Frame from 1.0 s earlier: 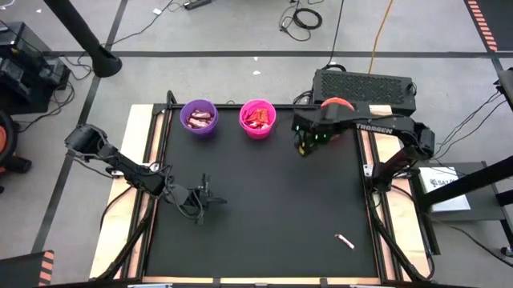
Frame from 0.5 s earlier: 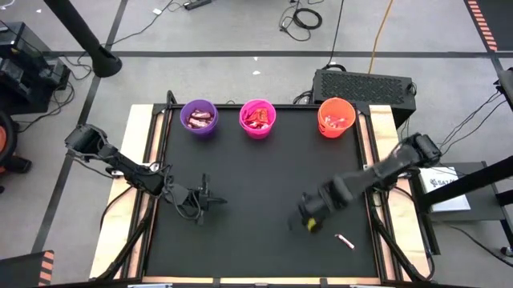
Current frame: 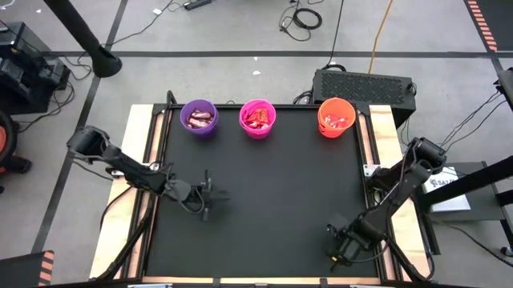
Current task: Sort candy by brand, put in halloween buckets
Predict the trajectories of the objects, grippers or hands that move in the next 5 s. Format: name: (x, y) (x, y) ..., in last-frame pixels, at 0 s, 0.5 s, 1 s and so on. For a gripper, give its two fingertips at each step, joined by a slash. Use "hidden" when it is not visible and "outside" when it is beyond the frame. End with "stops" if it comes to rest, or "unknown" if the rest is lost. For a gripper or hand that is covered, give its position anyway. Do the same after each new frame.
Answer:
left gripper: (230, 197)/(230, 198) (236, 188)/(236, 190) (235, 191)/(235, 193) (236, 190)/(236, 191) (236, 187)/(236, 189) (237, 185)/(237, 189) (237, 179)/(237, 189) (231, 168)/(232, 178) (213, 156)/(215, 166) (198, 153)/(200, 162) (202, 160)/(204, 169)
right gripper: (336, 248)/(331, 236) (340, 245)/(342, 236) (340, 242)/(341, 240) (309, 236)/(307, 234) (310, 173)/(310, 171) (314, 123)/(315, 121) (325, 124)/(327, 120) (324, 127)/(327, 119) (316, 134)/(319, 125) (308, 162)/(310, 154) (309, 175)/(310, 172)

